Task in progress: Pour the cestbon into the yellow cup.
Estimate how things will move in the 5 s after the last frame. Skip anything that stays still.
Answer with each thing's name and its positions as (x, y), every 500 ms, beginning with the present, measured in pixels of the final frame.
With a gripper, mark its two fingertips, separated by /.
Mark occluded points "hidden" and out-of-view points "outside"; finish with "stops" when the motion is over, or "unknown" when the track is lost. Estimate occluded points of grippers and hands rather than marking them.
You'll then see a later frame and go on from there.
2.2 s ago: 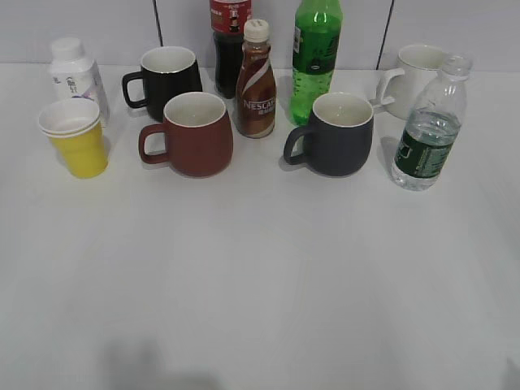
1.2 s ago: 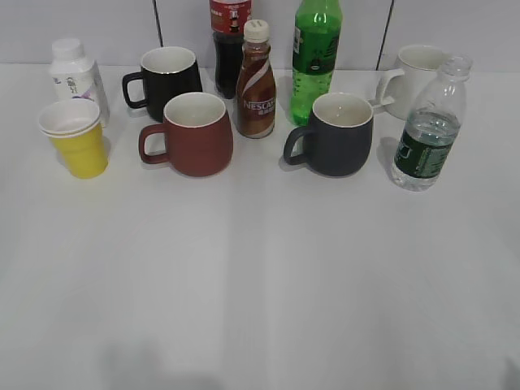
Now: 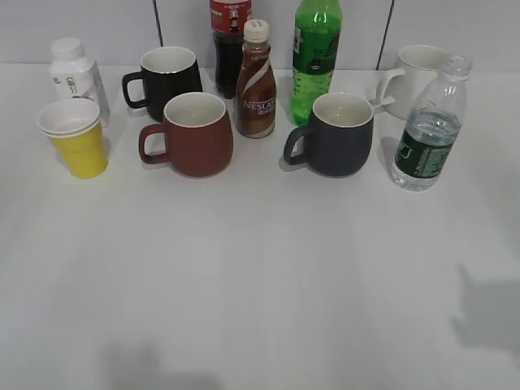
yellow paper cup: (76, 137) (76, 137) (76, 137) (76, 137) (76, 137) (74, 136) (75, 134) (78, 133) (74, 145) (67, 165) (103, 188)
robot's left gripper: outside outside outside/(28, 150) (36, 184)/(80, 189) (54, 150)/(97, 156) (63, 140)/(104, 145) (78, 145)/(114, 151) (79, 134)/(113, 141) (82, 141)/(104, 146) (79, 166)/(101, 174) (119, 188)/(136, 200)
robot's right gripper: outside outside outside (494, 71)/outside (487, 77)/outside (486, 80)/outside (486, 80)/outside (486, 81)/outside (463, 111)/(517, 108) (436, 159)/(491, 151) (403, 192)/(453, 186)

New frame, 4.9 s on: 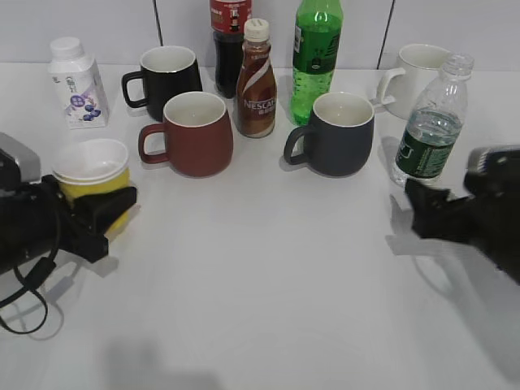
yellow paper cup: (96, 186) (125, 196) (164, 196) (182, 196) (192, 199) (218, 187) (259, 189) (259, 189) (271, 191) (284, 192) (282, 184)
clear water bottle with green label: (430, 127) (430, 127) (426, 123) (413, 125) (384, 121) (355, 88) (347, 90) (344, 81) (341, 86) (341, 92) (341, 96)
robot's left gripper: (113, 184)/(131, 195) (136, 194)/(153, 207) (184, 195)/(200, 211) (198, 190)/(214, 207) (207, 200)/(221, 220) (235, 183)/(249, 202) (271, 190)/(285, 210) (272, 190)/(285, 210) (282, 191)/(296, 211) (298, 186)/(312, 209) (295, 184)/(309, 206)
robot's right gripper: (412, 187)/(464, 181) (397, 152)/(446, 148) (398, 123)/(433, 122) (397, 136)/(432, 132) (343, 138)/(372, 112) (325, 104)/(349, 69) (320, 108)/(339, 67) (315, 89)/(329, 43) (314, 101)/(322, 55) (318, 107)/(323, 61) (318, 111)/(319, 66)

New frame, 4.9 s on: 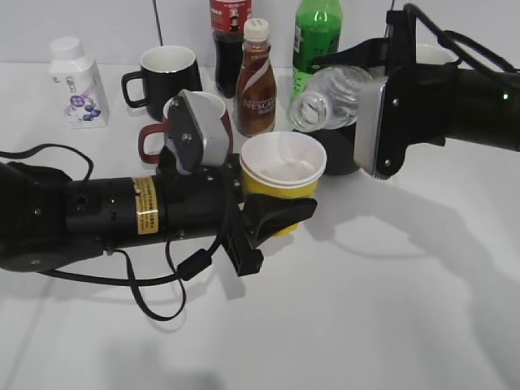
yellow paper cup: (282, 183) (284, 188) (286, 191) (288, 196) (294, 203) (297, 206) (297, 206) (297, 206) (297, 206) (294, 195) (260, 154)
clear water bottle with green label: (341, 95) (339, 100) (338, 102) (336, 102) (336, 103) (336, 101) (337, 99) (337, 97) (337, 95) (342, 84) (355, 42)
robot's left gripper: (295, 184)/(309, 206) (297, 189)/(311, 211) (298, 192)/(312, 214) (301, 197)/(313, 220) (307, 203)/(320, 228) (312, 207)/(324, 233) (312, 208)/(324, 233) (311, 208)/(324, 234) (311, 208)/(324, 233) (310, 197)/(324, 220) (279, 156)/(294, 176)
robot's right gripper: (319, 109)/(321, 63) (319, 112)/(318, 67) (319, 111)/(317, 68) (318, 109)/(315, 65) (318, 108)/(314, 65) (319, 105)/(314, 62) (320, 102)/(315, 60) (320, 101)/(315, 59) (320, 100)/(316, 57) (313, 101)/(321, 54) (312, 48)/(340, 10)

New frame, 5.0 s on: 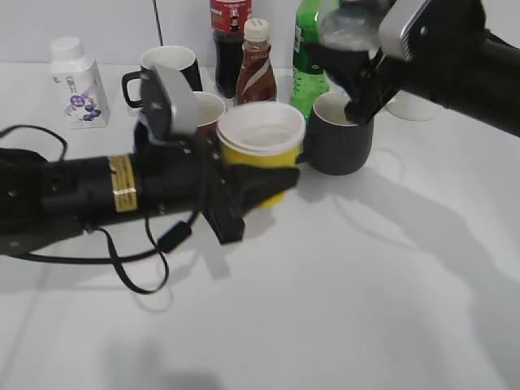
yellow paper cup: (260, 154) (203, 101) (159, 80) (131, 75) (92, 69) (62, 77) (75, 104) (88, 132) stops
clear water bottle with green label: (355, 42) (367, 2) (398, 24) (438, 52) (466, 62) (470, 63) (470, 63) (470, 63) (470, 63) (471, 76) (441, 94)
robot's left gripper: (279, 156)/(294, 176) (219, 100)/(235, 117) (171, 82)/(188, 96) (144, 77)/(163, 89) (110, 72)/(130, 81) (71, 80)/(91, 86) (88, 107)/(107, 112) (100, 135)/(118, 141) (90, 130)/(122, 140) (86, 137)/(119, 148) (83, 150)/(117, 161)
robot's right gripper: (312, 48)/(340, 10) outside (362, 24)/(398, 15) (403, 51)/(441, 47) (433, 60)/(472, 57) (435, 60)/(474, 57) (435, 60)/(474, 57) (435, 60)/(474, 57) (435, 60)/(474, 57) (435, 72)/(473, 69) (409, 100)/(442, 96)

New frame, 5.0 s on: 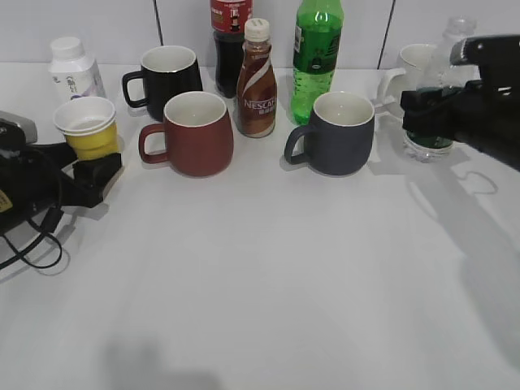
clear water bottle with green label: (441, 94) (437, 107) stops
robot's left gripper: (83, 150)/(117, 161) (74, 167)/(109, 175) (49, 168)/(88, 176) (50, 155)/(87, 165) (25, 120)/(65, 126) outside/(33, 148) outside outside outside outside outside
robot's right gripper: (409, 100)/(442, 96) (407, 111)/(440, 107) (402, 122)/(447, 118) (418, 151)/(465, 148) (434, 178)/(481, 174) (461, 198)/(517, 191) outside outside outside stops

